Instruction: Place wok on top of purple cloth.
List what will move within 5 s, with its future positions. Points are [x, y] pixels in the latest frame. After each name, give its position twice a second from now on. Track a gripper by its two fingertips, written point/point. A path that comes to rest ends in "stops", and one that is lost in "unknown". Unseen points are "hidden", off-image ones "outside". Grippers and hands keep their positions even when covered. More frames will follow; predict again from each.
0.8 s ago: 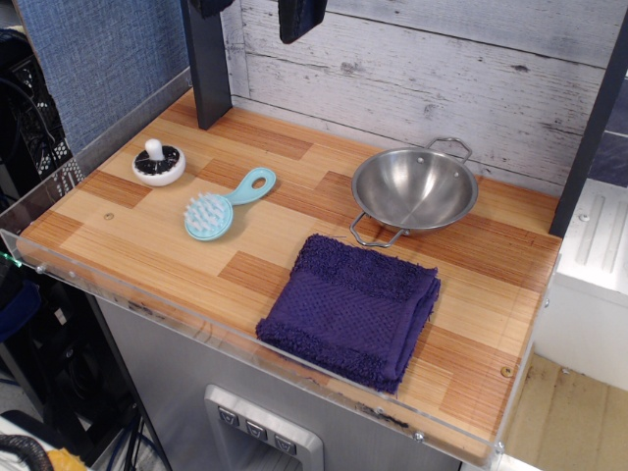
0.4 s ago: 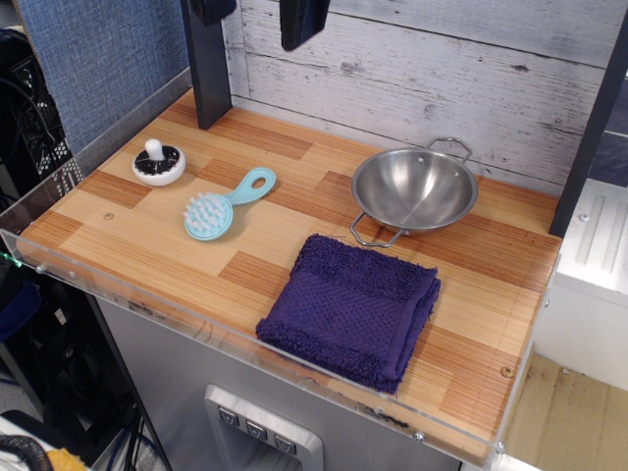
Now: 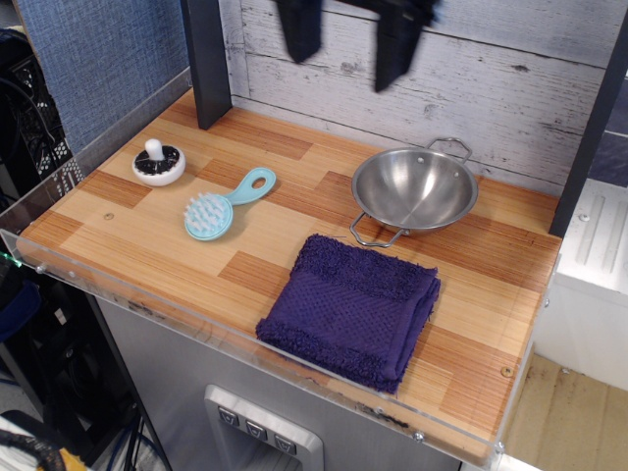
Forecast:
steel wok: [414, 191] [414, 191] [414, 191] [414, 192] [413, 192] [411, 195] [389, 200] [358, 154] [327, 109] [289, 166] [308, 220]
black robot gripper: [299, 61]/[382, 89] [331, 103]/[410, 131] [362, 146]/[439, 173] [386, 186]/[460, 213] [404, 225]/[475, 252] [409, 230]/[463, 257] [420, 231]/[446, 244] [395, 175]/[423, 189] [371, 119]/[400, 133] [332, 176]/[359, 192] [348, 235]/[370, 250]

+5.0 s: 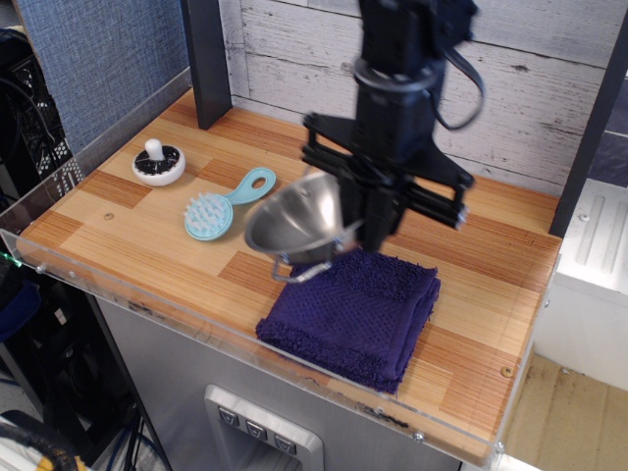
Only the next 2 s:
steel wok: [308, 220] [327, 270] [321, 291] [323, 301] [329, 302]
folded purple cloth: [348, 311] [346, 311] [336, 309] stops
black robot gripper: [348, 235]/[370, 250] [369, 294]/[389, 311] [357, 322]/[379, 342] [346, 284]/[396, 314] [329, 157]/[412, 194]

